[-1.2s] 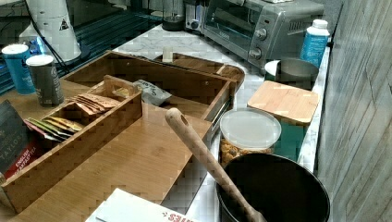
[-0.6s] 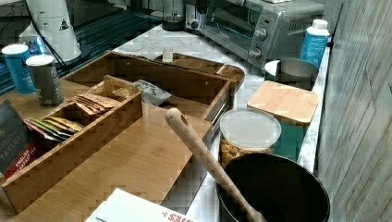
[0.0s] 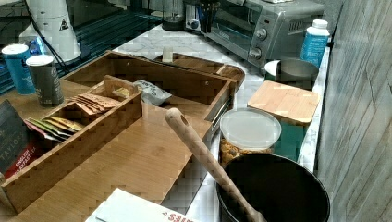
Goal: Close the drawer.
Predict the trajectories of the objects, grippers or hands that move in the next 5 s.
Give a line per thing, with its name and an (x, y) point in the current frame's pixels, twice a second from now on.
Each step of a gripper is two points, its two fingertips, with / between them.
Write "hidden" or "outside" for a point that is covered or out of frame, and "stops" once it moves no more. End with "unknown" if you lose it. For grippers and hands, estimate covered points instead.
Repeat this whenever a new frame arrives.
wooden drawer: (153, 91) (153, 91) (153, 91) (153, 91) (153, 91) (153, 91) (153, 91) (151, 93) (140, 103) hidden hidden
silver foil packet: (151, 93) (151, 93) (151, 93) (151, 93) (151, 93) (151, 93) (151, 93) (149, 94) (144, 99) hidden hidden
black robot gripper: (205, 34)/(208, 33) (206, 37)/(208, 36) (206, 40)/(209, 39) (207, 44)/(210, 42) (198, 62)/(201, 60) (191, 71)/(194, 69) (186, 72)/(189, 69) (179, 73)/(183, 71) (169, 82)/(172, 80) (156, 94)/(159, 92) (145, 105)/(148, 102)

